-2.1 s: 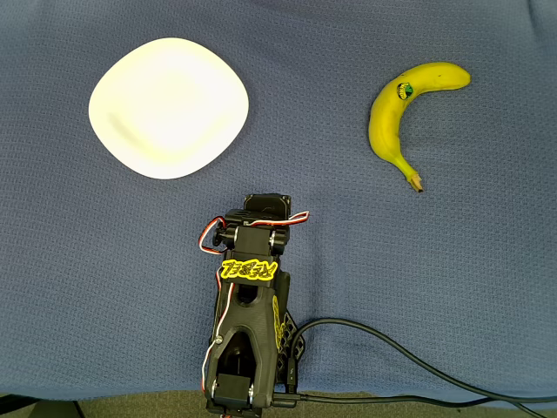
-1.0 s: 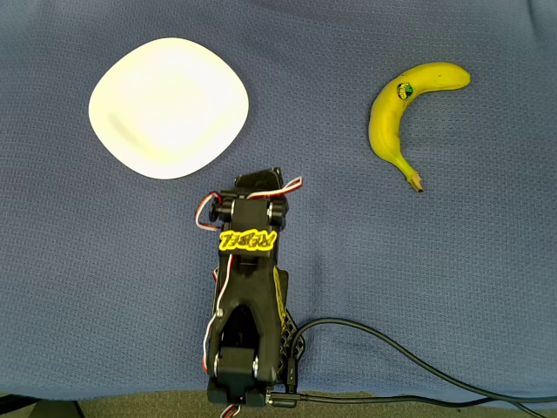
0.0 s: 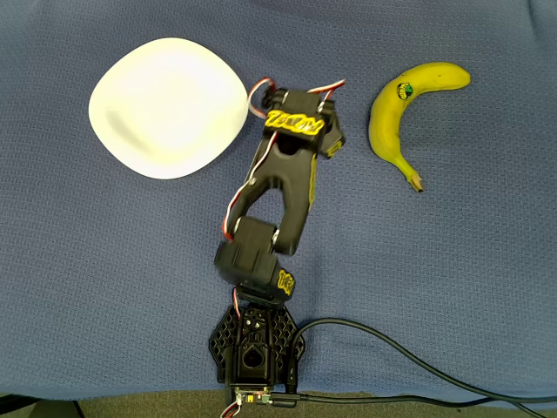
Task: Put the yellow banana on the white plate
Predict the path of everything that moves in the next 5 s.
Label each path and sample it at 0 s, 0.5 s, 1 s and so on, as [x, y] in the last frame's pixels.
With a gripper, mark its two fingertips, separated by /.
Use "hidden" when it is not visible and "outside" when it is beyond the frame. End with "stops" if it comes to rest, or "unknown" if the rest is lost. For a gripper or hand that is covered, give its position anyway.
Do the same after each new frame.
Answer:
black robot gripper: [302, 139]/[298, 143] [337, 128]/[333, 132] [372, 118]/[368, 121] [392, 120]/[387, 124] [391, 107]/[386, 110] [398, 96]/[378, 110] [412, 89]/[375, 111] [455, 101]/[386, 119] [459, 125]/[384, 110] [449, 119]/[377, 99] [440, 104]/[366, 91]

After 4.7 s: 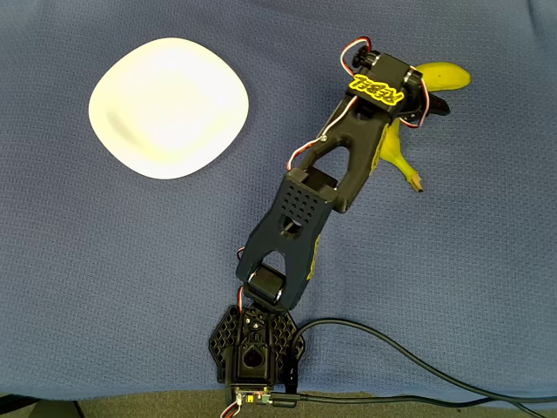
yellow banana: [399, 106] [399, 106] [399, 106] [399, 106] [398, 106] [390, 101] [379, 95] [328, 94] [277, 94] [218, 108] [182, 117]
black robot gripper: [449, 111]/[373, 95] [434, 99]/[361, 89] [423, 114]/[360, 98] [418, 129]/[368, 104] [403, 122]/[371, 105] [391, 114]/[363, 101] [381, 107]/[352, 95] [332, 98]/[302, 95] [284, 90]/[252, 95] [225, 103]/[197, 115] [190, 110]/[165, 128]

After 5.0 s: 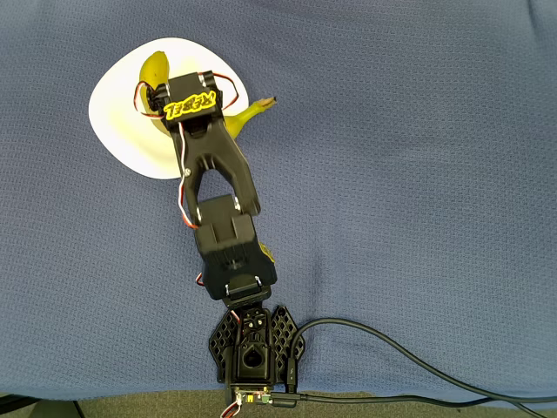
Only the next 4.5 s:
black robot gripper: [190, 110]/[165, 128] [183, 109]/[161, 129] [183, 106]/[160, 129] [189, 99]/[159, 130] [195, 102]/[162, 134] [200, 111]/[168, 141] [210, 129]/[180, 155] [240, 175]/[219, 193] [257, 211]/[247, 217] [257, 230]/[252, 231]

